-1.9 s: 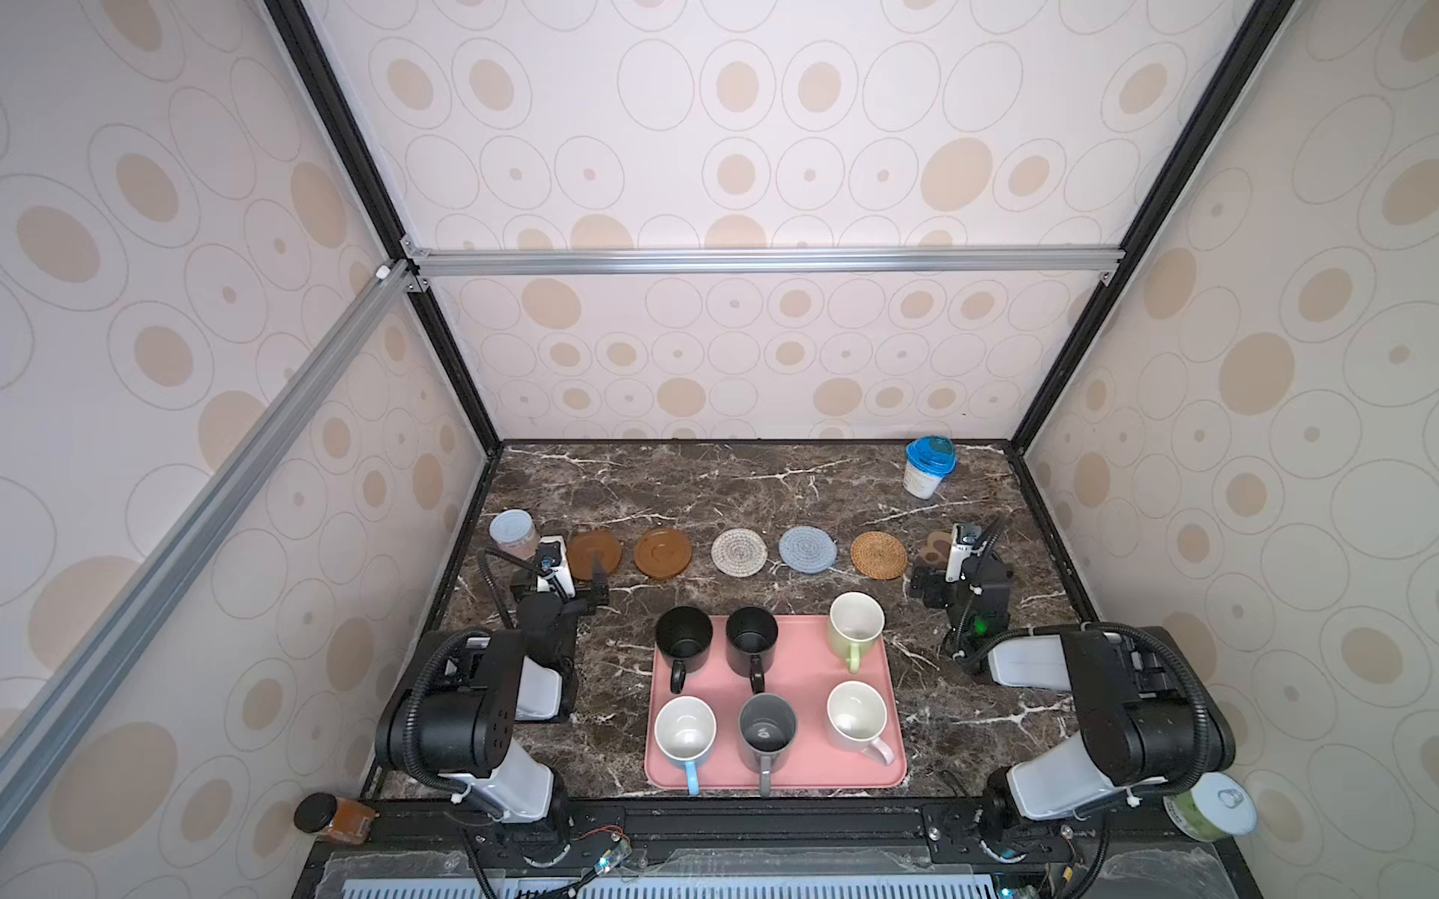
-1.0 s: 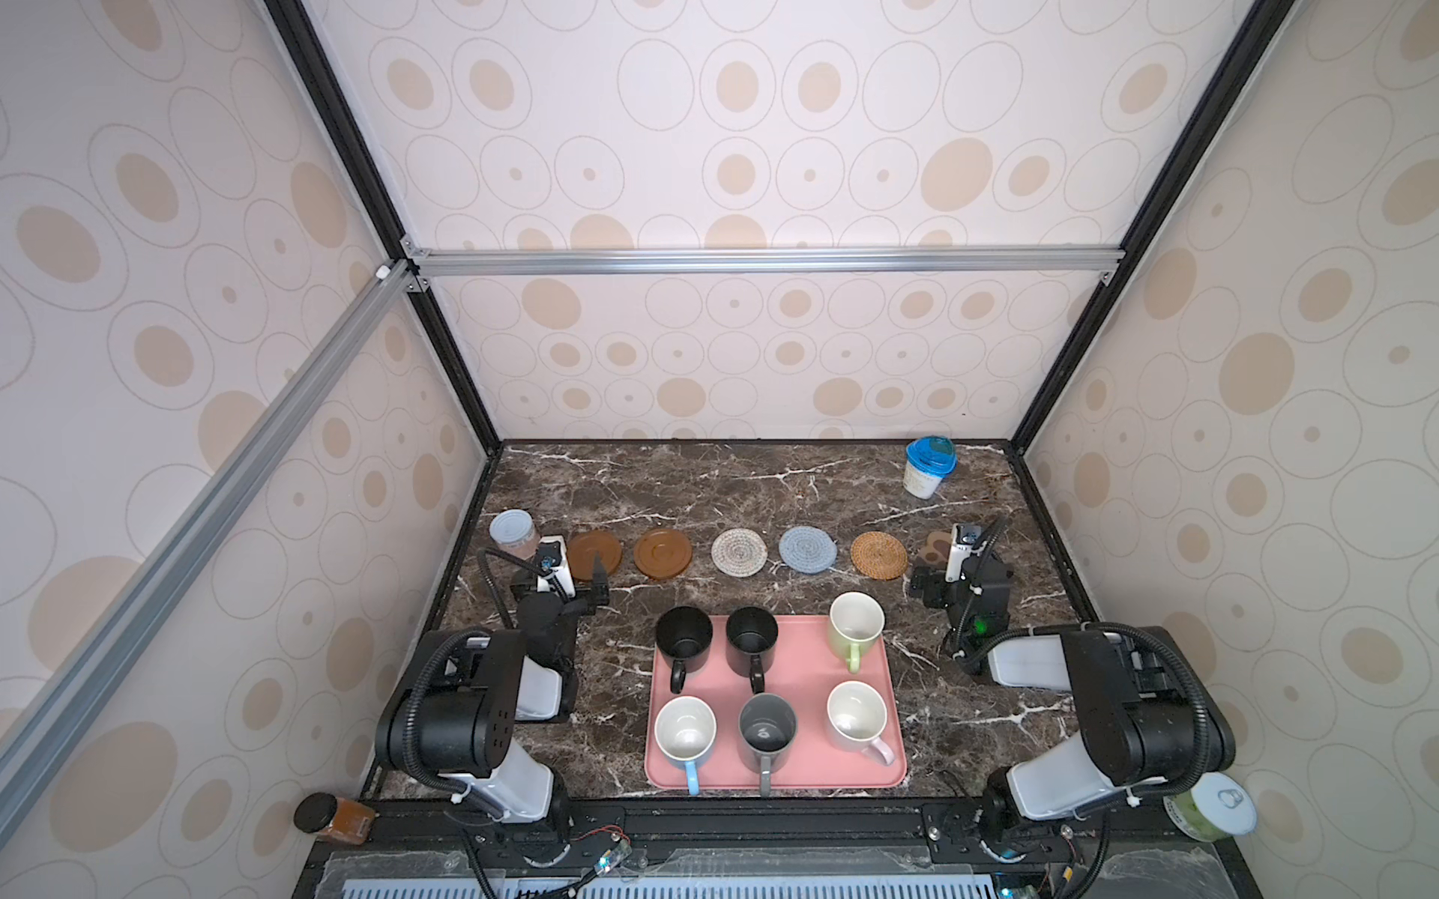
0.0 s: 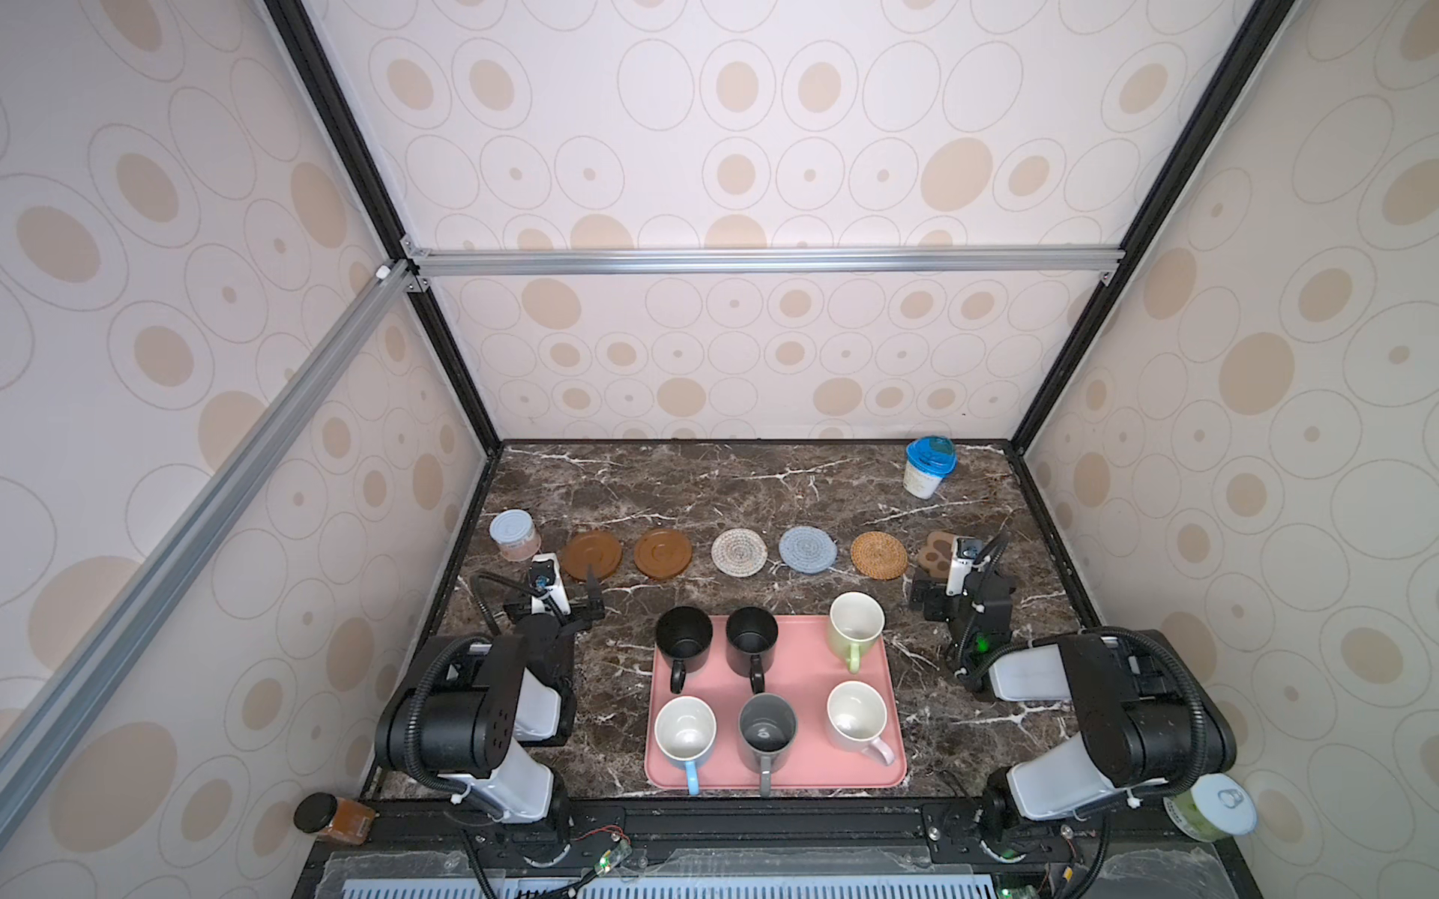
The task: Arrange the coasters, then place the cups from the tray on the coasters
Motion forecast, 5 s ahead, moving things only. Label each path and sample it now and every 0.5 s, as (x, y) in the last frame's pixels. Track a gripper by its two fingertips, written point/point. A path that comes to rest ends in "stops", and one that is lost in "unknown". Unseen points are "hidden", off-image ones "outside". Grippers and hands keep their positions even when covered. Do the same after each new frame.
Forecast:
dark brown wooden coaster: (661, 553) (661, 553) (661, 553) (661, 553) (661, 553) (661, 553) (670, 537) (688, 516) (701, 505) stops
robot's left gripper: (531, 573)/(591, 568) (531, 559)/(591, 554) (539, 491)/(599, 483) (612, 535)/(663, 527) (673, 530)/(719, 525) (672, 548)/(719, 543) (680, 530)/(725, 524) (700, 500)/(742, 489) (709, 497)/(751, 486) stops
robot's right gripper: (917, 570)/(973, 573) (918, 558)/(974, 562) (941, 496)/(1002, 508) (911, 555)/(965, 573) (904, 576)/(955, 594) (901, 584)/(950, 604) (900, 586)/(949, 607) (901, 586)/(949, 607) (903, 582)/(952, 603) stops

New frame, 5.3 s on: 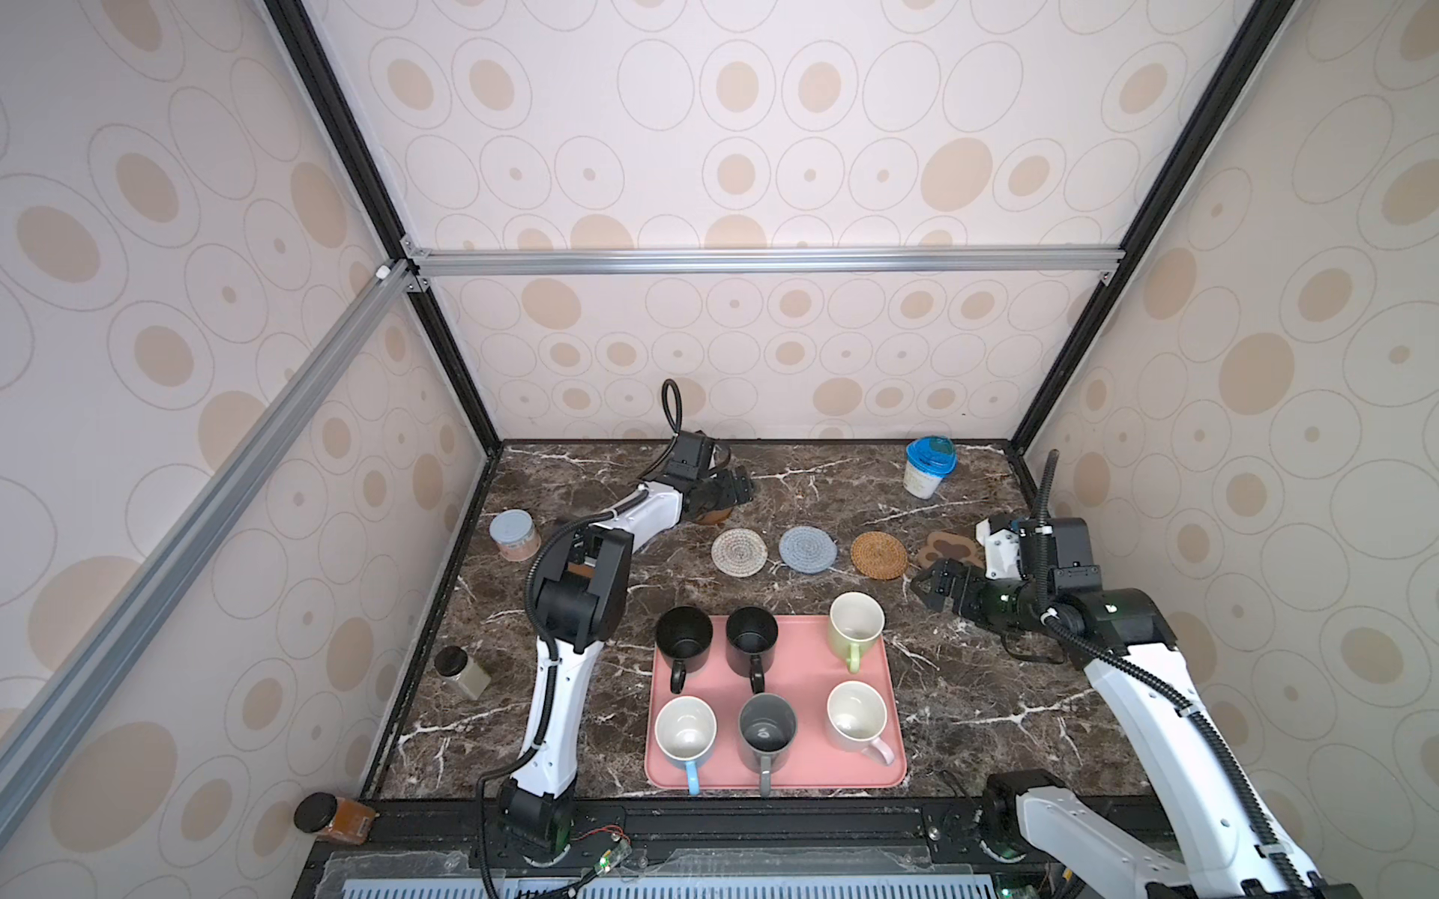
cream woven coaster: (737, 551) (737, 551) (737, 551) (737, 551) (737, 551) (745, 547) (755, 542) (780, 515) stops
robot's left gripper: (715, 499)/(757, 486) (688, 502)/(735, 491) (651, 534)/(699, 519) (634, 560)/(681, 542) stops
robot's right gripper: (913, 584)/(965, 606) (898, 553)/(947, 575) (813, 512)/(857, 525) (746, 511)/(791, 519) (703, 528)/(740, 541) (701, 540)/(737, 553) (716, 533)/(757, 542) (741, 498)/(779, 515) stops

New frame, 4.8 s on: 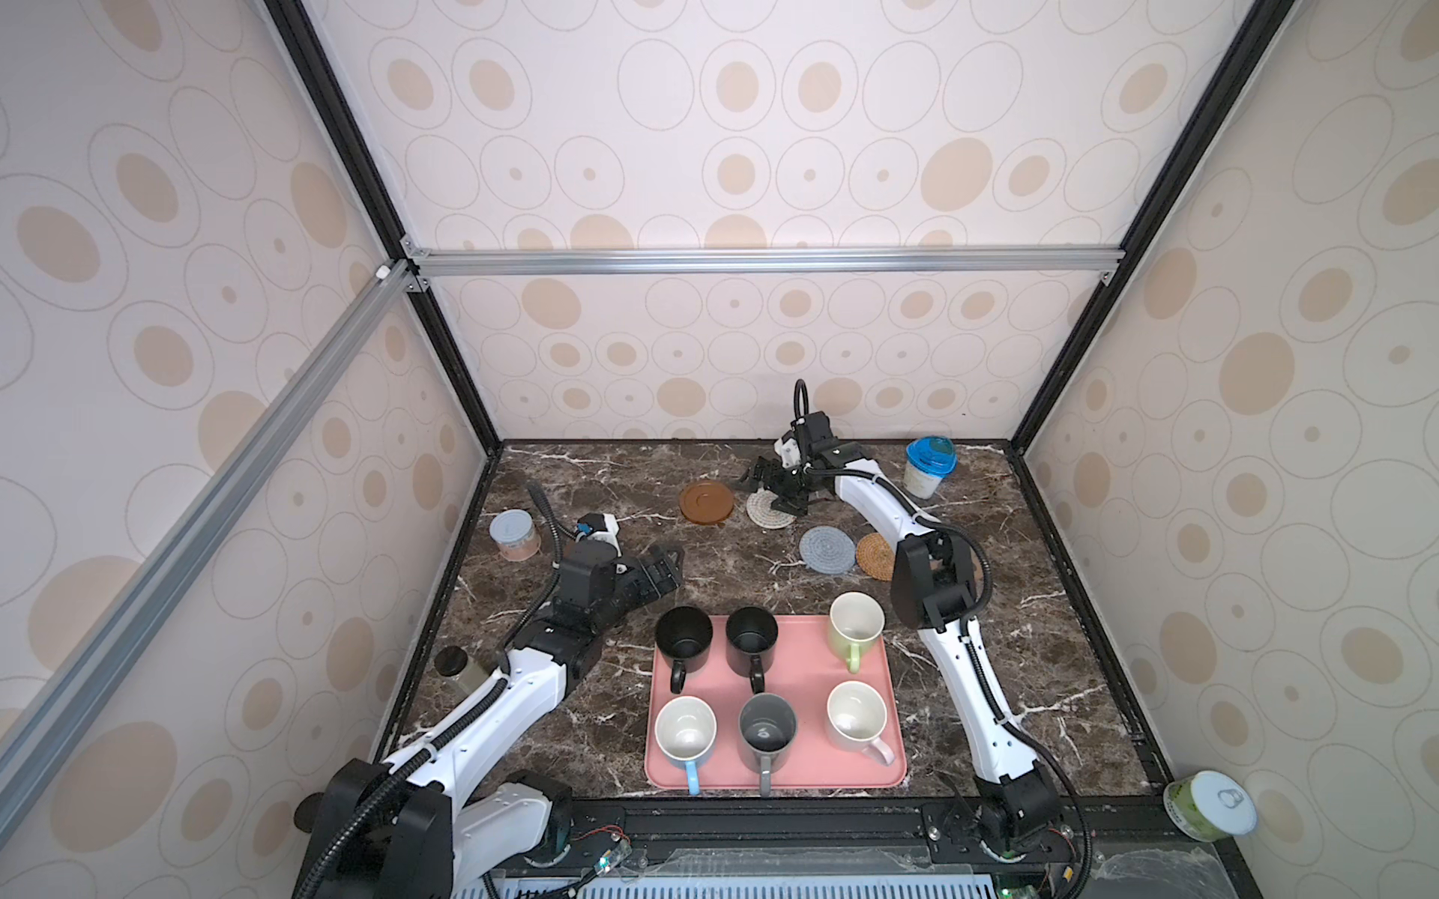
blue-grey woven coaster: (827, 551) (827, 551) (827, 551) (827, 551) (827, 551) (827, 551) (827, 551) (827, 551) (831, 549) (838, 532) (842, 516)
robot's right gripper: (736, 488)/(771, 508) (737, 487)/(772, 507) (738, 458)/(773, 478) (752, 464)/(791, 474) (765, 524)/(806, 530) (764, 532)/(804, 539) (763, 539)/(803, 548) (777, 545)/(820, 553) (788, 545)/(832, 556) (801, 526)/(843, 539) (800, 506)/(840, 523)

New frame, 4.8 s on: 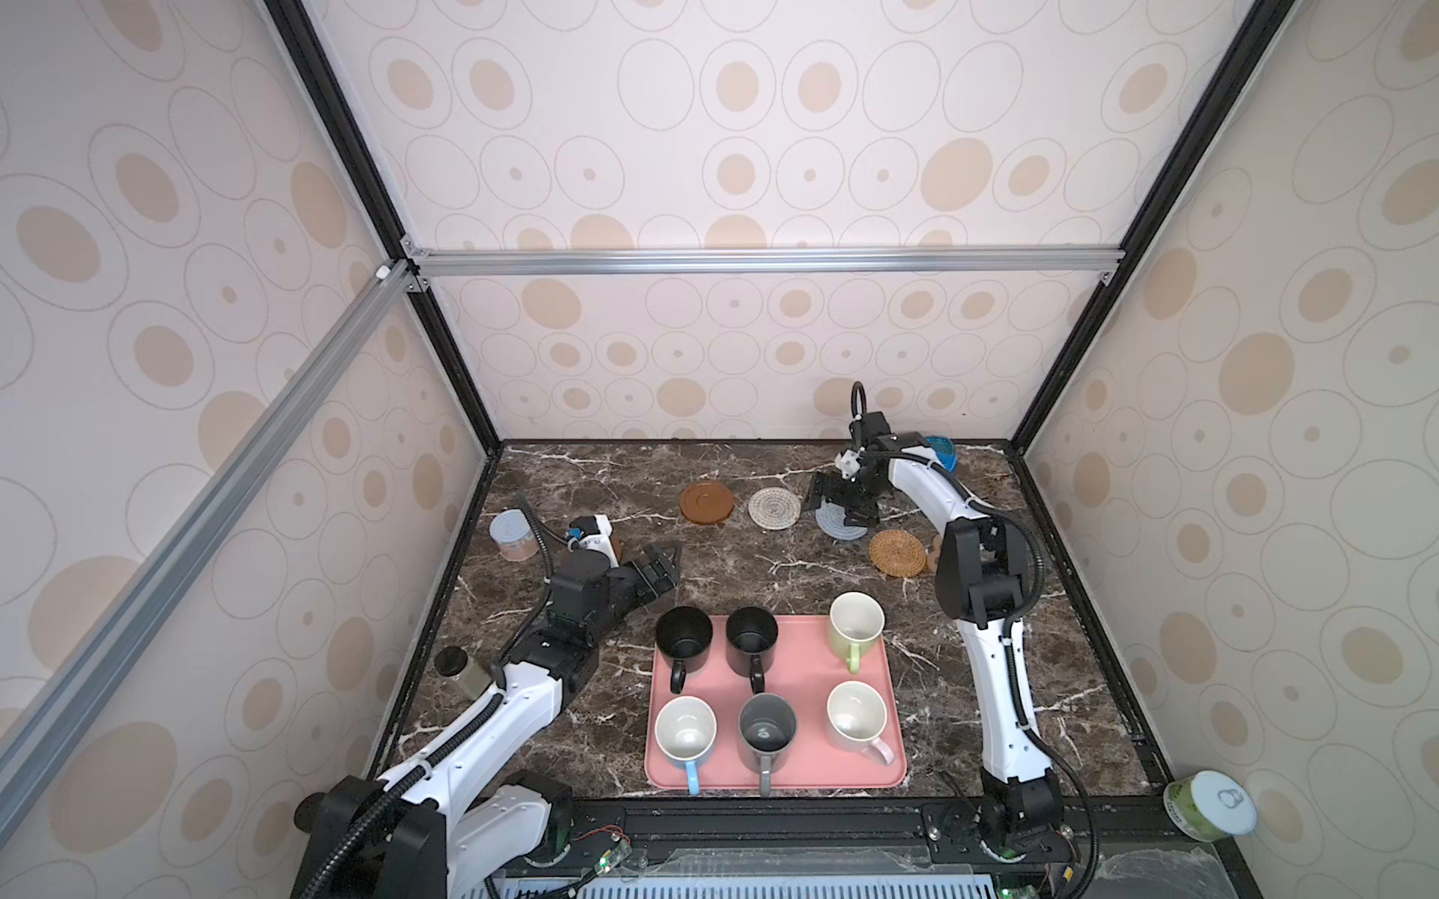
robot's left gripper: (636, 566)/(677, 544) (634, 567)/(675, 545) (634, 567)/(675, 545) (631, 566)/(673, 544) (631, 568)/(673, 546) (630, 568)/(672, 546) (631, 570)/(673, 548) (629, 569)/(671, 547) (615, 561)/(661, 538) (601, 532)/(646, 510) (608, 543)/(654, 527)
robot's right gripper: (801, 509)/(842, 525) (800, 505)/(840, 523) (800, 504)/(840, 523) (801, 503)/(840, 522) (801, 500)/(840, 520) (801, 499)/(840, 520) (801, 499)/(840, 519) (803, 459)/(841, 482) (824, 493)/(867, 510) (862, 542)/(911, 554) (880, 564)/(932, 578)

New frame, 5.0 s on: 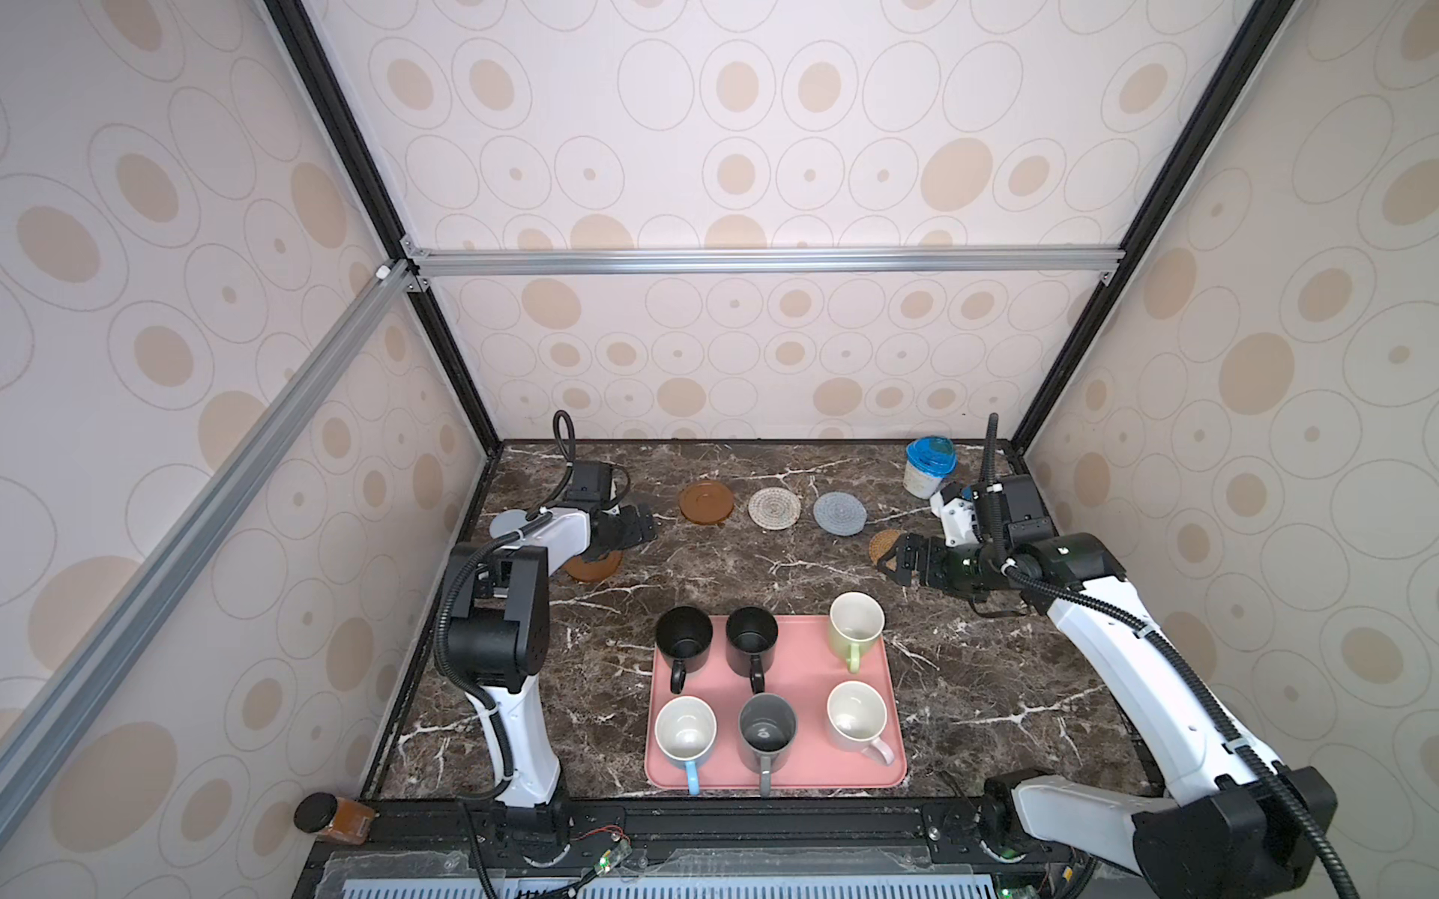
brown wooden coaster: (591, 555) (591, 555) (622, 565) (657, 577) (683, 580) (698, 579) stops
robot's left gripper: (608, 543)/(654, 527) (616, 546)/(661, 533) (648, 552)/(692, 541) (687, 566)/(730, 554) (711, 566)/(753, 557) (725, 560)/(766, 552) (725, 559)/(766, 550) (718, 535)/(762, 528) (708, 560)/(753, 552) stops

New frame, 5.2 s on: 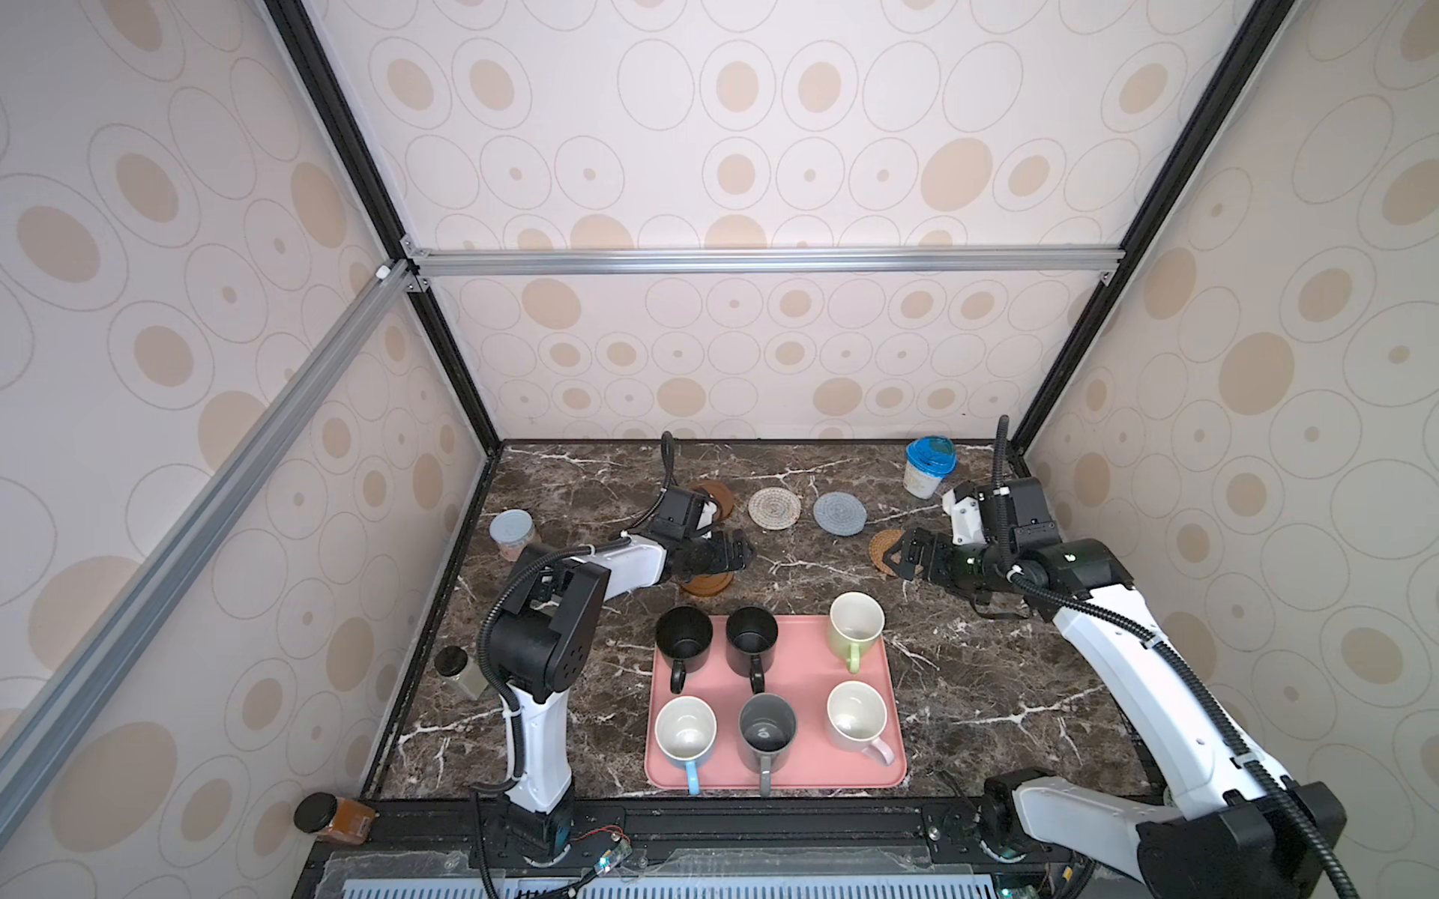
tan rattan coaster: (897, 553) (897, 553) (897, 553) (897, 553) (897, 553) (897, 553) (897, 555) (893, 564) (892, 564) (880, 567) (863, 571)
robot's left gripper: (712, 561)/(755, 554) (711, 559)/(755, 551) (704, 534)/(749, 527) (689, 533)/(735, 526) (686, 545)/(732, 537) (686, 557)/(732, 548) (678, 546)/(723, 535) (672, 544)/(718, 532) stops
robot's right gripper: (886, 557)/(938, 576) (886, 557)/(938, 576) (884, 558)/(936, 577) (867, 544)/(917, 560) (860, 524)/(903, 543) (852, 545)/(894, 562) (851, 551)/(891, 569) (850, 557)/(890, 577) (853, 543)/(895, 560) (845, 551)/(884, 569) (805, 562)/(842, 580)

